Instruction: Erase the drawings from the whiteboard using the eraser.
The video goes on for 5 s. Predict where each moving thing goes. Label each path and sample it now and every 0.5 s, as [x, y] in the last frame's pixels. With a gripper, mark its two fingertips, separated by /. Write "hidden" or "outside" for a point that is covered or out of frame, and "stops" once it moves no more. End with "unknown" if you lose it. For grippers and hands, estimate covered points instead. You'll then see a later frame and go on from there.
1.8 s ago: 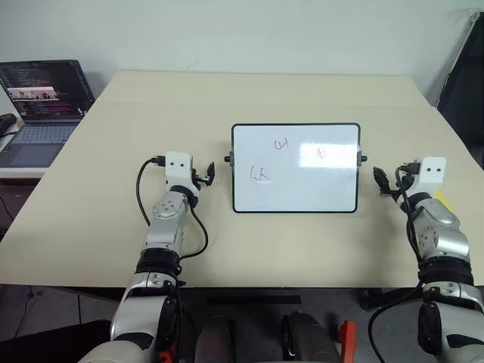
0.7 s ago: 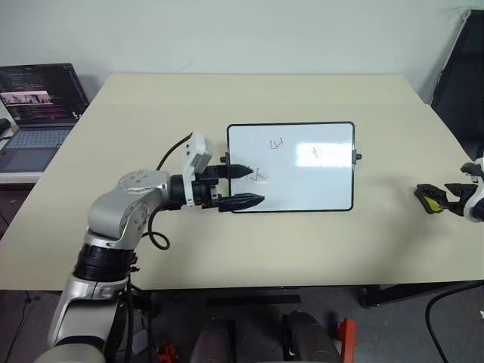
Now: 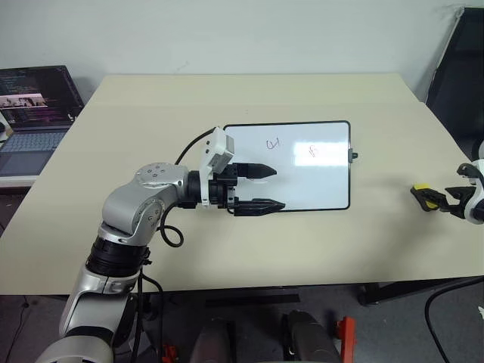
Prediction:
yellow and black eraser: [426, 197] [426, 197] [425, 197] [424, 196] [424, 196] [407, 179] [277, 163] [255, 157] [251, 193] [256, 186] [276, 173]
left gripper: [286, 205]/[278, 172] [287, 207]/[278, 173] [286, 207]/[278, 173] [286, 207]/[277, 174] [285, 208]/[276, 175] [276, 206]/[266, 174] [216, 203]/[198, 176] [213, 211]/[195, 184] [219, 208]/[201, 181] [222, 203]/[205, 174] [225, 194]/[208, 164]
right gripper: [417, 191]/[445, 188] [420, 194]/[432, 191] [418, 191]/[428, 190] [417, 191]/[427, 189] [417, 192]/[427, 190] [402, 178]/[411, 175] [272, 170]/[280, 157] [253, 164]/[259, 153] [251, 199]/[256, 188] [257, 193]/[261, 182] [273, 181]/[279, 168]

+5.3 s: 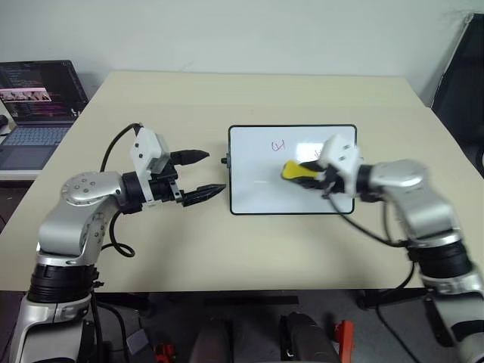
yellow and black eraser: [299, 172] [373, 164] [384, 167] [364, 159] [293, 133] [287, 136] [273, 161] [388, 157] [402, 177] [396, 167] [377, 144]
left gripper: [226, 185]/[210, 154] [216, 185]/[202, 153] [216, 187]/[203, 155] [219, 186]/[206, 154] [227, 190]/[215, 159] [226, 193]/[213, 162] [224, 194]/[210, 163] [219, 185]/[206, 152] [216, 188]/[203, 158] [216, 191]/[204, 162] [219, 190]/[207, 160]
right gripper: [290, 179]/[299, 164] [365, 171]/[375, 154] [377, 174]/[385, 158] [357, 166]/[365, 150] [286, 141]/[293, 125] [283, 143]/[290, 130] [271, 168]/[277, 156] [380, 166]/[390, 147] [396, 184]/[405, 168] [390, 174]/[399, 158] [371, 150]/[381, 135]

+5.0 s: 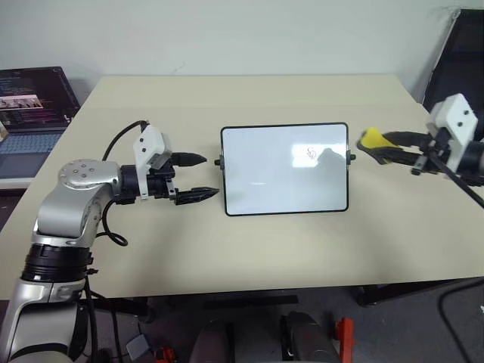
yellow and black eraser: [377, 144] [340, 139] [320, 156] [302, 161] [289, 162] [310, 150] [383, 148] [424, 171] [431, 194] [433, 198] [436, 200]
left gripper: [219, 190]/[207, 160] [220, 191]/[208, 161] [220, 192]/[208, 162] [221, 192]/[210, 161] [224, 191]/[212, 160] [226, 188]/[214, 159] [247, 193]/[237, 161] [263, 201]/[256, 167] [259, 196]/[248, 164] [224, 157]/[200, 135] [222, 163]/[194, 154]
right gripper: [371, 150]/[381, 135] [335, 146]/[345, 134] [317, 163]/[326, 152] [300, 168]/[308, 156] [288, 170]/[295, 158] [306, 158]/[314, 146] [378, 152]/[388, 143] [417, 170]/[429, 165] [417, 184]/[433, 180] [396, 163]/[426, 159] [382, 178]/[412, 177]

